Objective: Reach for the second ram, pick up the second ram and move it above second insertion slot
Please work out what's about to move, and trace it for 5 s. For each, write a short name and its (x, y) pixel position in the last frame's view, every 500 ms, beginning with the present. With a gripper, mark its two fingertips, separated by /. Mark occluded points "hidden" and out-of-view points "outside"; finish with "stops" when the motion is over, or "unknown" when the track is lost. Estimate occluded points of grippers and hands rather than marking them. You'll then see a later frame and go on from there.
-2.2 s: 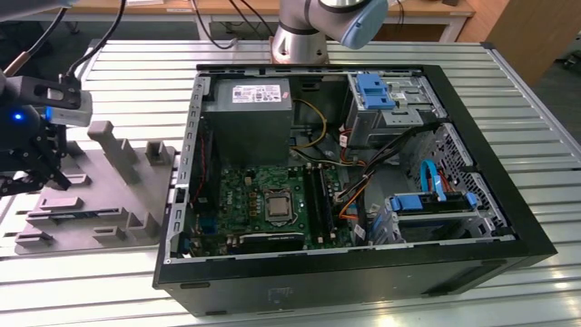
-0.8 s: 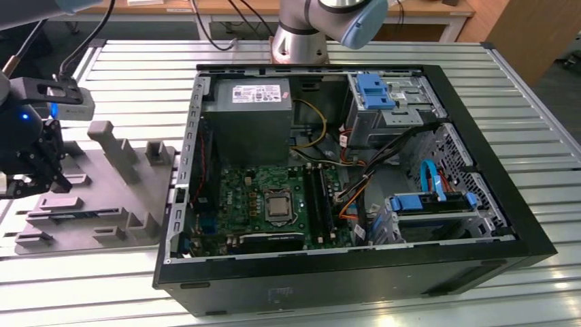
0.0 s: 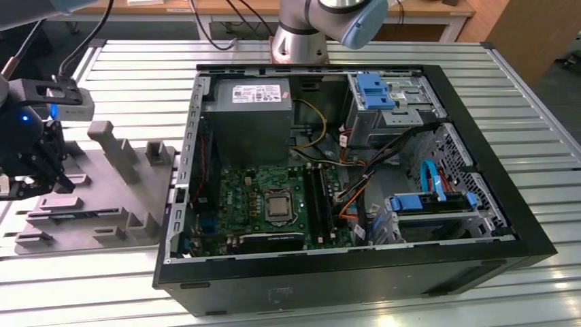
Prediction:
gripper: (70, 194)/(70, 194) (70, 197)/(69, 198) (68, 200)/(68, 201) (67, 204)/(67, 204) (67, 206)/(66, 206) (67, 207)/(67, 208) (68, 209)/(68, 209) stops

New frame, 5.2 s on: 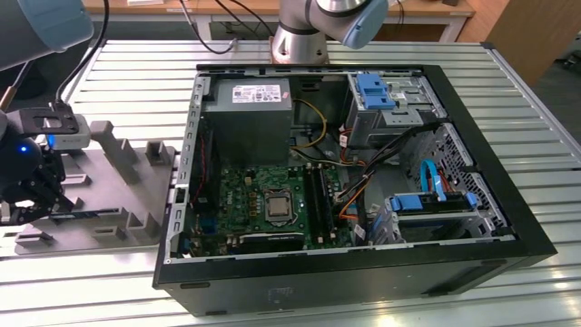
gripper: (69, 212)/(69, 213) (70, 212)/(69, 213) (72, 207)/(67, 218) (73, 205)/(67, 221) (74, 207)/(68, 223) (74, 210)/(69, 225) (75, 211)/(70, 226) (76, 209)/(71, 224) (76, 209)/(71, 224) (75, 210)/(71, 224) (74, 214)/(73, 220)

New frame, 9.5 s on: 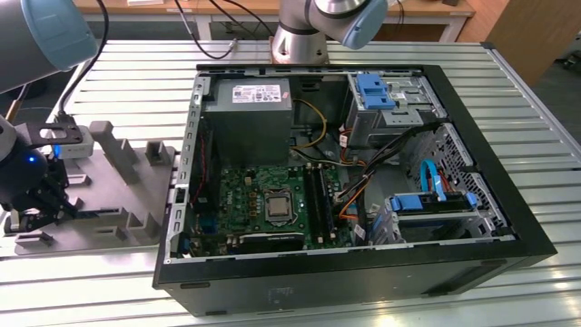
gripper: (74, 217)/(73, 219) (74, 217)/(73, 219) (74, 217)/(73, 219) (73, 217)/(72, 219) (72, 216)/(71, 218) (72, 216)/(71, 218) (72, 216)/(71, 218) (72, 216)/(71, 218) (70, 214)/(69, 216) (68, 212)/(67, 214) (64, 210)/(64, 212)

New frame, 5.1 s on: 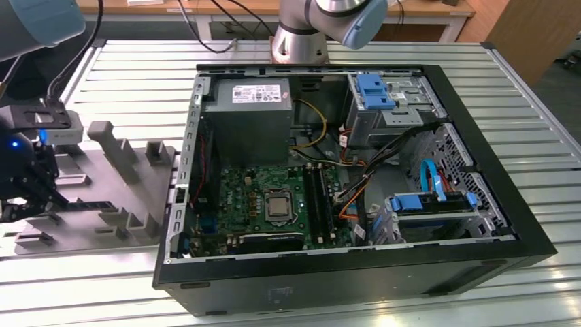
RAM stick: (67, 207) (63, 203) (59, 199) (55, 195) (50, 190) (46, 185) (40, 181) (35, 177) (30, 172) (25, 167) (20, 162)
gripper: (64, 209)/(63, 211) (60, 206)/(59, 208) (55, 202)/(54, 204) (50, 198)/(49, 200) (45, 194)/(44, 196) (39, 189)/(39, 192) (34, 185)/(33, 187) (28, 180)/(27, 182) (23, 176)/(21, 178) (16, 170)/(15, 173) (11, 166)/(9, 168)

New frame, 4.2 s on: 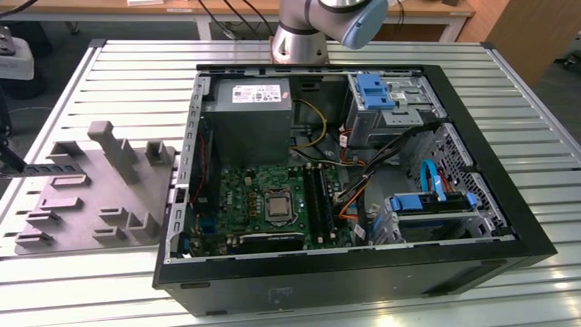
RAM stick: (27, 170) (23, 165) (19, 160) (14, 155) (11, 148) (8, 141) (5, 134) (2, 126) (2, 124) stops
gripper: (20, 173)/(19, 176) (14, 168)/(13, 171) (8, 164)/(7, 166) (2, 159)/(1, 161) outside outside outside outside outside stops

